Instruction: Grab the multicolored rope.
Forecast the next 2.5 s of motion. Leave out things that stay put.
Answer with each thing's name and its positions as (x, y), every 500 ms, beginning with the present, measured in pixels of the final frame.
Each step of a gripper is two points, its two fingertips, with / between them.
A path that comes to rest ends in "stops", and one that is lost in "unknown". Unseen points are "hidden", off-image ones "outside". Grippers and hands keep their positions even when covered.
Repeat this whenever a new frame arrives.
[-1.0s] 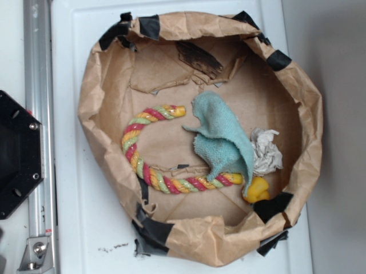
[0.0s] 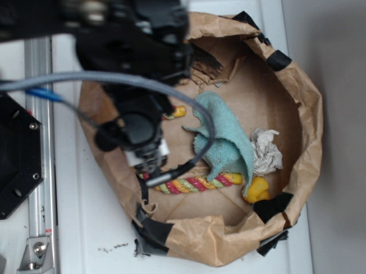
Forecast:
black robot gripper: (153, 170)/(163, 106) (176, 173)/(182, 118) (183, 187)/(188, 134) (183, 205)/(189, 165) (180, 199)/(184, 174) (172, 196)/(175, 177)

